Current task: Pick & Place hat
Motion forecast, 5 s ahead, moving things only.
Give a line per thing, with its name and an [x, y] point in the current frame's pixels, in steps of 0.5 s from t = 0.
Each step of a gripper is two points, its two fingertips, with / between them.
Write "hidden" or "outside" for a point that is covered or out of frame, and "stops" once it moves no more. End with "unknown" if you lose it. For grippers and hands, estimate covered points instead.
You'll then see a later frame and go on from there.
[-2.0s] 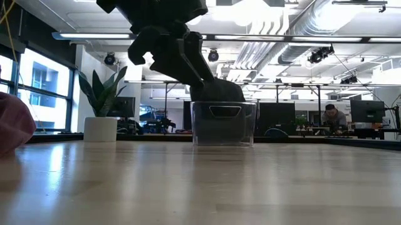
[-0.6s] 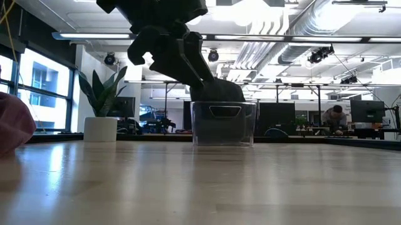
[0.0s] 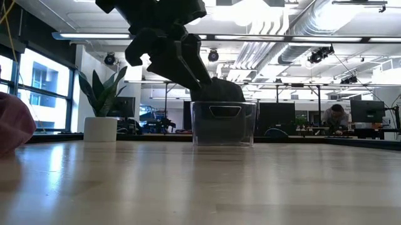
maroon baseball cap: [13, 123] [13, 123] [13, 123] [13, 123] [13, 123] [14, 124] [15, 126] [70, 91] [139, 47] [155, 72] [171, 98]
robot's left gripper: [208, 83]/[198, 90] [208, 83]/[198, 90] [208, 83]/[198, 90] [186, 77]/[187, 89] [64, 99]/[37, 95] outside outside outside [110, 17]/[110, 17] [128, 47]/[128, 47] outside
robot's right gripper: outside outside outside [313, 16]/[306, 18] [202, 106]/[195, 107] [203, 114]/[197, 115] [195, 101]/[189, 102] [207, 92]/[200, 95] [236, 75]/[228, 79] [241, 78]/[235, 78] [245, 58]/[235, 62]

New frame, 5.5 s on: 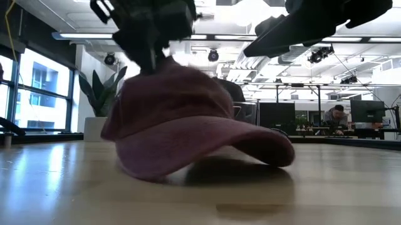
maroon baseball cap: [187, 123] [180, 129] [174, 136] [222, 136] [238, 136] [236, 126] [235, 116] [231, 111] [231, 116] [240, 122] [240, 106]
robot's left gripper: [162, 83]/[153, 71] [119, 113]/[104, 97] [103, 144]/[91, 138] [170, 107]/[159, 103] [159, 104]/[157, 92] [174, 110]/[175, 98] [180, 104]/[181, 92] [197, 60]/[200, 44] [185, 78]/[195, 73] [209, 113]/[218, 102] [210, 97]/[210, 95]
robot's right gripper: [255, 67]/[242, 72] [258, 71]/[245, 75] [267, 79]/[252, 83] [265, 58]/[249, 66] [239, 91]/[235, 100] [231, 135]/[221, 146] [241, 94]/[239, 96] [234, 73]/[234, 73] [238, 87]/[239, 87] [239, 86]/[239, 86] [249, 81]/[249, 81]

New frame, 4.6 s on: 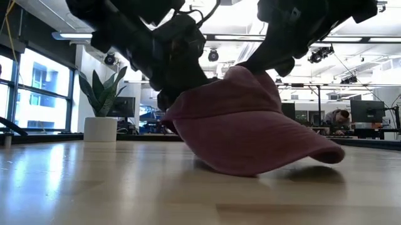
maroon baseball cap: [242, 124] [239, 101] [237, 93] [241, 92] [256, 93] [263, 91] [249, 83] [282, 99] [294, 101] [299, 102] [295, 98]
robot's left gripper: [211, 114]/[218, 102] [209, 82]/[209, 81] [206, 24]/[206, 23] [213, 34]/[213, 34] outside outside outside outside outside [238, 0]/[238, 0] outside
robot's right gripper: [239, 86]/[239, 86] [256, 85]/[256, 85] [273, 58]/[261, 64] [316, 70]/[279, 82] [326, 12]/[315, 18] [316, 22]/[311, 25] [320, 39]/[316, 41] [311, 36]/[290, 47] outside/[302, 33] outside [351, 19]/[292, 62]

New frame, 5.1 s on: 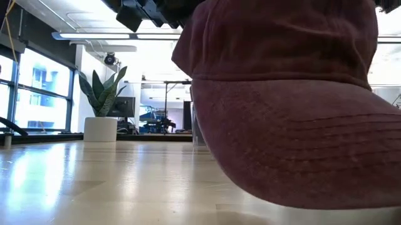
maroon baseball cap: [294, 97] [276, 102] [274, 100] [274, 101] [264, 103] [273, 104] [269, 100] [282, 62] hidden hidden hidden
robot's left gripper: outside outside outside outside outside outside outside [190, 24]/[184, 7] [176, 76]/[175, 73] [175, 79]/[173, 77] [187, 69]/[186, 69]
robot's right gripper: [364, 22]/[298, 64] outside/[324, 47] outside/[323, 52] outside/[299, 29] [263, 16]/[233, 49] [257, 2]/[228, 38] [243, 25]/[237, 34] outside outside outside outside

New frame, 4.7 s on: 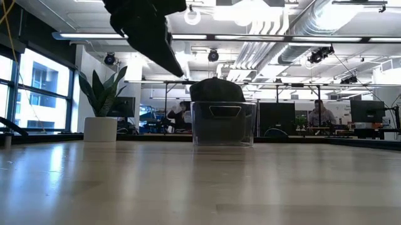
robot's left gripper: [179, 76]/[178, 76] [188, 68]/[187, 68] [188, 69]/[186, 69] [188, 69]/[187, 68] [188, 68]/[187, 68] [188, 68]/[187, 68] [188, 69]/[187, 68] [192, 64]/[190, 62] [184, 42]/[180, 39] [195, 48]/[195, 48] [150, 48]/[150, 48]
robot's right gripper: outside outside outside outside outside outside outside outside [332, 22]/[331, 23] [260, 49]/[260, 49] [292, 33]/[292, 33]

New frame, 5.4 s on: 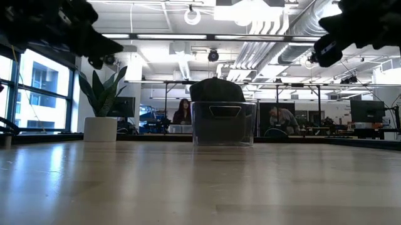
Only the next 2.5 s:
robot's left gripper: [123, 50]/[123, 50] [103, 48]/[103, 48] [97, 56]/[97, 56] [92, 61]/[92, 61] stops
robot's right gripper: [314, 38]/[314, 38] [326, 41]/[326, 41] [334, 54]/[334, 54] [339, 52]/[339, 52] [323, 61]/[323, 61] [315, 87]/[315, 87]

